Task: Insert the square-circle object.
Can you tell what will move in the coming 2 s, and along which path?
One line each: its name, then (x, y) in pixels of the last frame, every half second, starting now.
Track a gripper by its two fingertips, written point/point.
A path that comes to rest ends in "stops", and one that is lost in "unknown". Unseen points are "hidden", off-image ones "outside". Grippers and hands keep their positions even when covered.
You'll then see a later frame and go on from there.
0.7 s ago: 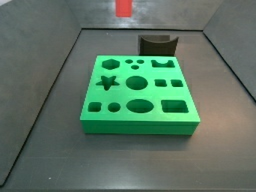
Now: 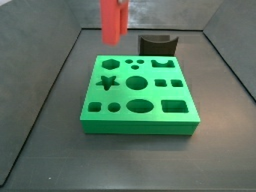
red square-circle peg: (114, 14) (106, 43) (105, 70) (102, 76) (99, 82)
robot gripper: (122, 4)/(105, 1) (114, 45)/(100, 38) (108, 75)/(99, 65) (101, 82)/(100, 72) (93, 90)/(100, 79)

